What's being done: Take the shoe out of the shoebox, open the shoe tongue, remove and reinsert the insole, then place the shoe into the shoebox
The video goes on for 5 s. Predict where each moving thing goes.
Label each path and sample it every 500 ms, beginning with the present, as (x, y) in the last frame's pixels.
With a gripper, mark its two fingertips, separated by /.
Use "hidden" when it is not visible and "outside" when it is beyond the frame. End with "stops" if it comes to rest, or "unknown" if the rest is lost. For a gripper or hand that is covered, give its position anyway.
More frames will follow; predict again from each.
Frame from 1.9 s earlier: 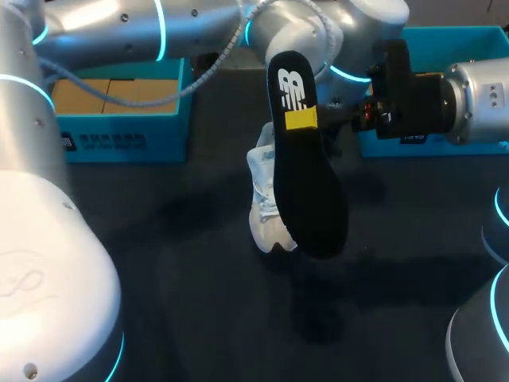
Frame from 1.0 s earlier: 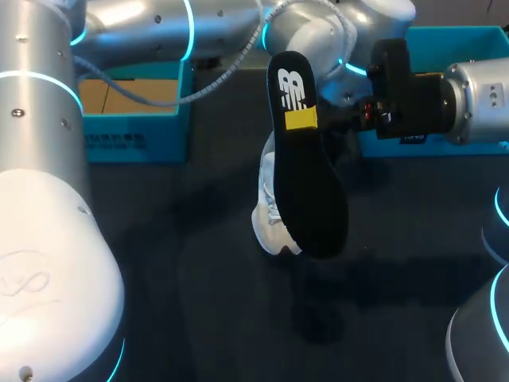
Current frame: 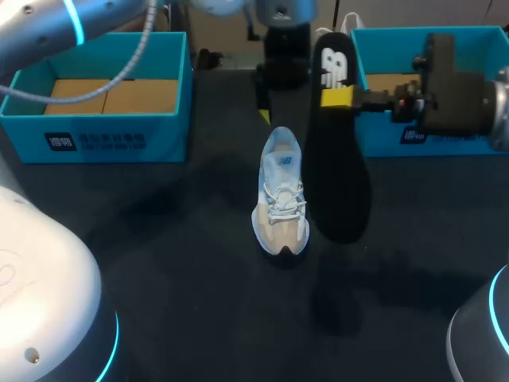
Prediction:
black and blue insole: (336, 143) (354, 134) (371, 125) (363, 112) (349, 103) (334, 94) (310, 97) (290, 100) (285, 100) (282, 100) (274, 101)
robot's left gripper: (315, 123)/(273, 121) (288, 100)/(248, 108) (273, 78)/(242, 99) (258, 69)/(236, 98) (256, 73)/(234, 102) (254, 74)/(242, 107) (258, 84)/(253, 119) (275, 83)/(274, 118) (287, 90)/(287, 104) (288, 96)/(288, 99) (273, 99)/(273, 102)
robot's right gripper: (321, 101)/(321, 101) (383, 94)/(383, 95) (379, 84)/(379, 85) (352, 70)/(353, 72) (341, 65)/(342, 66) (331, 56)/(332, 58) (303, 62)/(303, 63) (278, 66)/(278, 68) (275, 66)/(275, 67) (277, 66)/(277, 67) (289, 66)/(291, 90)

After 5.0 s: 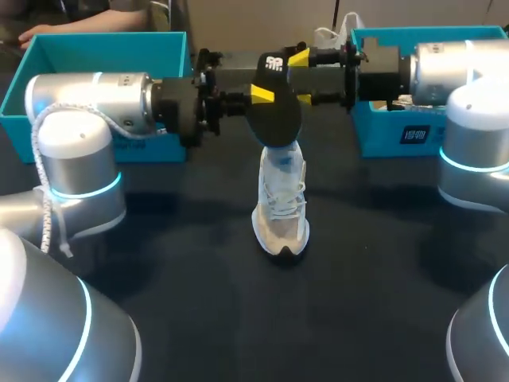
black and blue insole: (274, 101) (247, 108) (241, 110) (240, 108) (235, 101) (238, 90) (241, 86) (241, 93) (249, 108) (260, 119) (269, 120)
robot's left gripper: (273, 99)/(273, 102) (247, 105)/(248, 108) (240, 106)/(241, 108) (241, 101)/(241, 104) (233, 96)/(233, 100) (237, 89)/(236, 92) (240, 84)/(240, 86) (239, 83)/(239, 84) (247, 93)/(247, 91) (259, 100)/(259, 98) (269, 101)/(269, 98)
robot's right gripper: (289, 66)/(291, 90) (320, 77)/(322, 108) (342, 81)/(343, 113) (343, 82)/(344, 114) (343, 82)/(344, 114) (343, 81)/(344, 114) (343, 81)/(344, 114) (343, 81)/(344, 114) (343, 81)/(344, 114) (342, 84)/(344, 114) (327, 83)/(341, 110)

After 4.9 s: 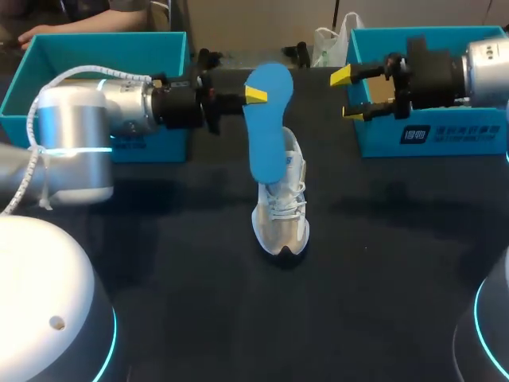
robot's right gripper: (331, 84)/(342, 111) (313, 69)/(336, 94) (291, 63)/(328, 85) (273, 65)/(318, 80) (257, 75)/(307, 82) (255, 82)/(306, 81) (253, 83)/(304, 81) (250, 76)/(301, 76) (279, 78)/(328, 82) (310, 89)/(353, 99) (323, 88)/(356, 107)

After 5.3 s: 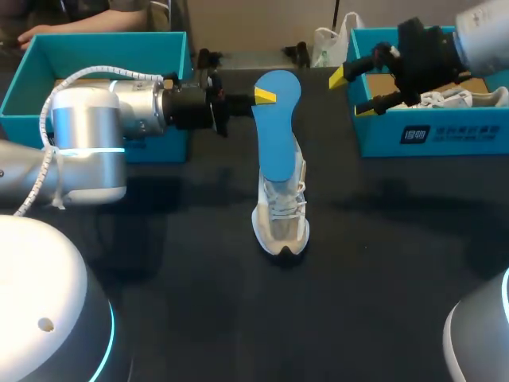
black and blue insole: (277, 123) (277, 123) (277, 123) (277, 115) (274, 88) (271, 62) (271, 53) (271, 50) (269, 60) (267, 73) (272, 83)
robot's left gripper: (275, 101)/(275, 99) (275, 101)/(275, 99) (275, 101)/(275, 99) (276, 101)/(276, 98) (274, 75)/(274, 73) (269, 58)/(269, 58) (269, 56)/(269, 57) (270, 56)/(269, 58) (268, 65)/(268, 67) (267, 74)/(267, 76) (270, 86)/(270, 88)
robot's right gripper: (330, 87)/(354, 111) (341, 89)/(350, 116) (346, 92)/(347, 120) stops

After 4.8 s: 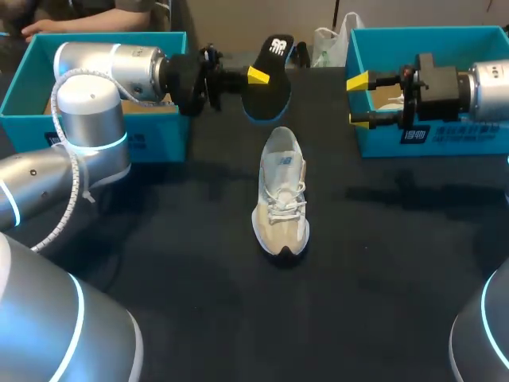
black and blue insole: (268, 82) (278, 84) (288, 92) (306, 91) (316, 88) (318, 89) (320, 88) (323, 83) (320, 72) (313, 61) (310, 59)
robot's left gripper: (268, 82)/(268, 84) (277, 88)/(277, 90) (287, 96)/(286, 97) (305, 96)/(305, 97) (315, 91)/(315, 93) (316, 93)/(316, 94) (313, 81)/(312, 95) (279, 63)/(276, 98) (258, 69)/(250, 112) (250, 80)/(240, 122) (253, 78)/(240, 120)
robot's right gripper: (347, 89)/(350, 118) (347, 89)/(349, 118) (332, 92)/(335, 120) (318, 100)/(320, 115) (315, 103)/(315, 112) (315, 106)/(315, 108) (315, 106)/(315, 107) (323, 98)/(323, 100) (317, 95)/(317, 95) (310, 87)/(310, 87) (308, 86)/(308, 85)

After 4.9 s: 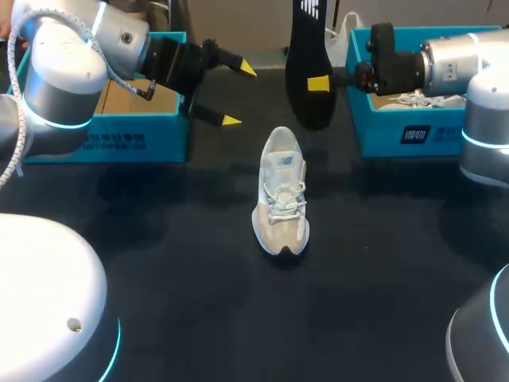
black and blue insole: (310, 59) (309, 60) (308, 61) (306, 64) (302, 69) (298, 74) (295, 79) (293, 83) (287, 88) (287, 94) (284, 93)
robot's left gripper: (253, 79)/(240, 120) (253, 78)/(240, 120) (250, 90)/(236, 129) (243, 113)/(232, 150) (249, 124)/(239, 158) (255, 130)/(247, 164) (260, 135)/(252, 167) stops
robot's right gripper: (308, 86)/(308, 86) (308, 86)/(308, 85) (308, 86)/(308, 85) (304, 93)/(304, 93) (302, 94)/(301, 94) (298, 101)/(297, 100) (291, 112)/(291, 111) (289, 112)/(289, 111) (284, 117)/(284, 116) (284, 127)/(284, 126) (281, 126)/(281, 125)

